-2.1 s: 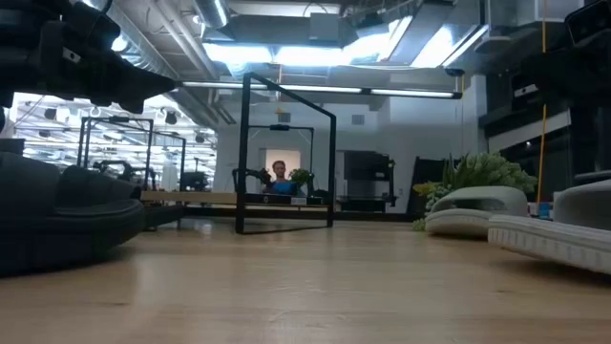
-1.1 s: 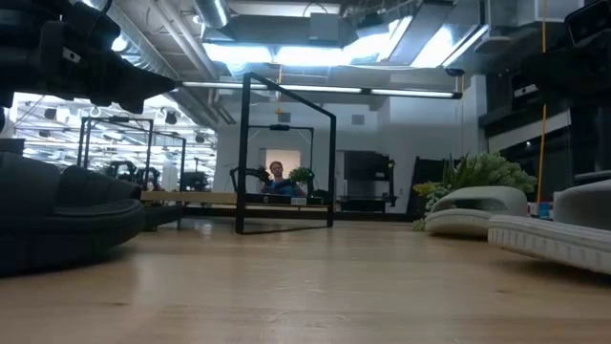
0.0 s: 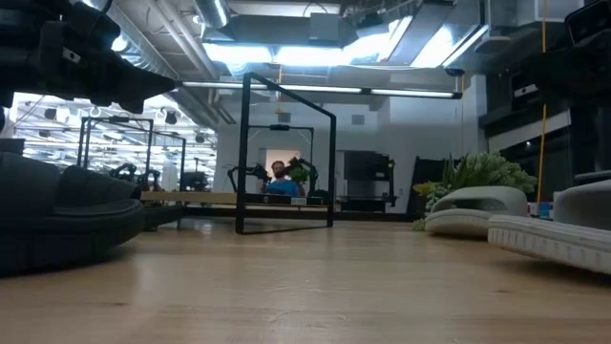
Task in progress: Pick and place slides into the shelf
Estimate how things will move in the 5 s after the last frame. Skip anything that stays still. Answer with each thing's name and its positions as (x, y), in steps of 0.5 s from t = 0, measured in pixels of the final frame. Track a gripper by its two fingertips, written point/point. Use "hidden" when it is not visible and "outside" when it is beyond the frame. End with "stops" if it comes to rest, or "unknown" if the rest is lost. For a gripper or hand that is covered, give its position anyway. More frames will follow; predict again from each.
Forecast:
robot's left gripper: (173, 85)/(173, 85) (173, 85)/(173, 85) (173, 85)/(173, 85) (173, 85)/(173, 85) (173, 85)/(173, 85) (173, 84)/(173, 84) (174, 59)/(174, 59) (181, 59)/(181, 59) (183, 64)/(183, 64) (178, 60)/(178, 60) (174, 84)/(174, 84)
robot's right gripper: (517, 75)/(514, 77) (517, 75)/(514, 77) (517, 75)/(514, 76) (517, 74)/(514, 75) (517, 74)/(514, 75) (517, 75)/(514, 76) (516, 64)/(514, 65) (488, 57)/(488, 57) (459, 54)/(459, 54) (445, 78)/(444, 78) (457, 71)/(457, 71)

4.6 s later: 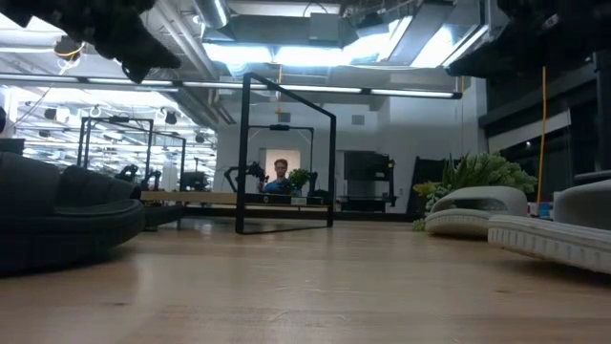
robot's left gripper: (178, 69)/(178, 69) (176, 85)/(176, 85) (174, 86)/(174, 86) (173, 90)/(173, 90) (173, 90)/(173, 90) (177, 94)/(177, 94) (177, 94)/(177, 94) (179, 97)/(176, 93) (180, 98)/(177, 92) (181, 59)/(175, 49) (145, 25)/(133, 3)

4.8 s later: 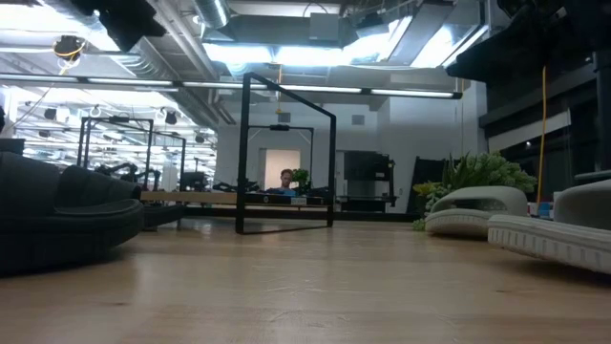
robot's left gripper: (163, 33)/(154, 18) (128, 17)/outside (157, 23)/(151, 3) (152, 63)/(145, 46) (114, 65)/(116, 54) (85, 95)/(93, 89) (84, 100)/(97, 92) (42, 158)/(63, 156) (53, 161)/(69, 158) (77, 131)/(74, 128) (79, 130)/(66, 135)
robot's right gripper: (451, 71)/(442, 81) (452, 72)/(442, 80) (455, 79)/(445, 87) (459, 76)/(447, 85) (460, 79)/(448, 87) stops

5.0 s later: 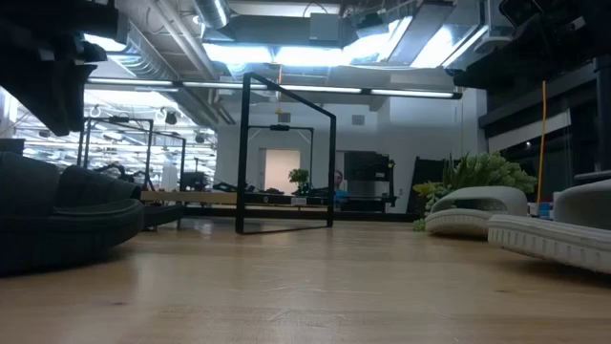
black slide sandal: (91, 204) (91, 204) (91, 204) (95, 204) (90, 192) (78, 170) (80, 145) (106, 122) (131, 124) (151, 133) (150, 155)
robot's left gripper: (79, 130)/(66, 135) (82, 150)/(62, 158) (94, 167)/(74, 178) (99, 170)/(81, 181) (92, 179)/(91, 179) (63, 159)/(62, 159) (82, 95)/(82, 95) (131, 99)/(131, 99) (154, 101)/(154, 101) (176, 112)/(176, 112) (168, 131)/(168, 131)

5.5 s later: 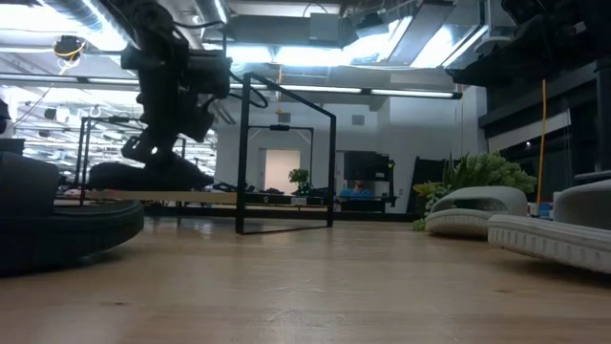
robot's left gripper: (167, 153)/(167, 153) (160, 154)/(160, 154) (159, 155)/(159, 155) (156, 156)/(156, 156) (157, 163)/(157, 163) (158, 164)/(153, 168) (156, 156)/(149, 165) (160, 157)/(152, 166) (154, 147)/(146, 156) (167, 110)/(164, 120) (183, 104)/(183, 111)

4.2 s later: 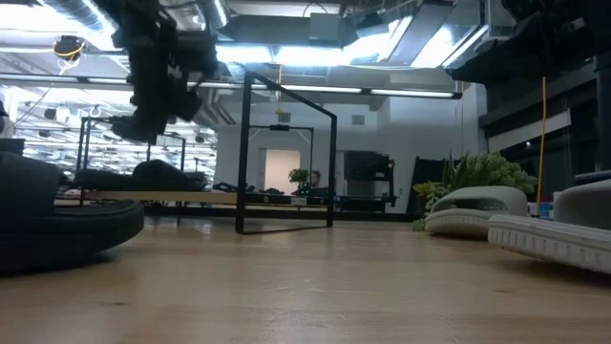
robot's left gripper: (161, 132)/(154, 142) (174, 100)/(174, 111) (187, 102)/(183, 108) (200, 67)/(192, 71) (168, 76)/(153, 79) (109, 36)/(85, 31) outside outside outside outside outside

